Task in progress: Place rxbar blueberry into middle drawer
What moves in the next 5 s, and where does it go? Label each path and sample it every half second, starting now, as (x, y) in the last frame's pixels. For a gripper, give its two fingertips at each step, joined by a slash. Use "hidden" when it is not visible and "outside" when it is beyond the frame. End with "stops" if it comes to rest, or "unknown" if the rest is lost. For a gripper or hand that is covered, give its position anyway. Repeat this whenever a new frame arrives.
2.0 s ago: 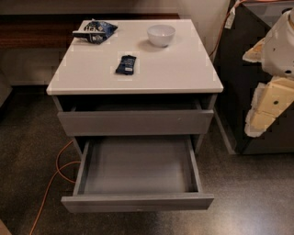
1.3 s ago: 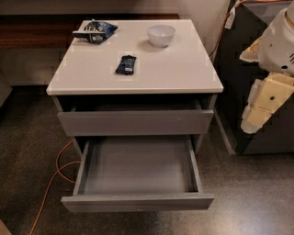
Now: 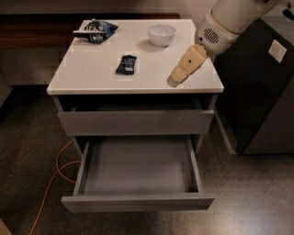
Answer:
robot gripper with tan fingers: (171, 84)/(201, 55) (154, 76)/(192, 58) (146, 72)/(188, 61) (143, 70)/(187, 64) (135, 66)/(181, 66) (123, 65)/(169, 66) (110, 64)/(157, 64) (104, 64)/(151, 61) (112, 67)/(146, 63) (119, 68)/(138, 66) (116, 67)/(130, 65)

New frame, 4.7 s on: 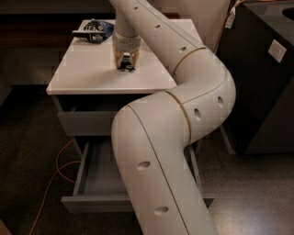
dark blue rxbar snack bar: (126, 62) (123, 60) (118, 68) (112, 81) (106, 93) (106, 94) (105, 102) (106, 118) (114, 132) (122, 139) (128, 143)
robot gripper with tan fingers: (119, 67)/(133, 66) (115, 66)/(129, 64) (112, 74)/(125, 71) (109, 87)/(120, 82) (106, 99)/(115, 93) (106, 100)/(115, 94) (106, 109)/(114, 102) (110, 126)/(116, 119) (119, 140)/(124, 133) (126, 148)/(131, 141) (131, 153)/(136, 146)

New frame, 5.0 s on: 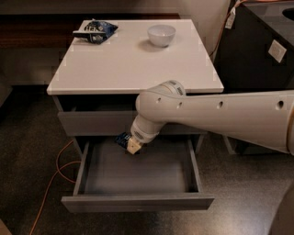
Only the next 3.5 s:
dark blue rxbar snack bar: (128, 143) (131, 147) (132, 152) (131, 157) (130, 160) (134, 162) (136, 165) (136, 167)
robot gripper with tan fingers: (131, 153)/(136, 146) (134, 157)/(138, 150) (135, 162)/(139, 156) (134, 167)/(139, 161) (133, 169)/(138, 163) (136, 170)/(141, 165) (137, 173)/(142, 168) (138, 175)/(143, 170)

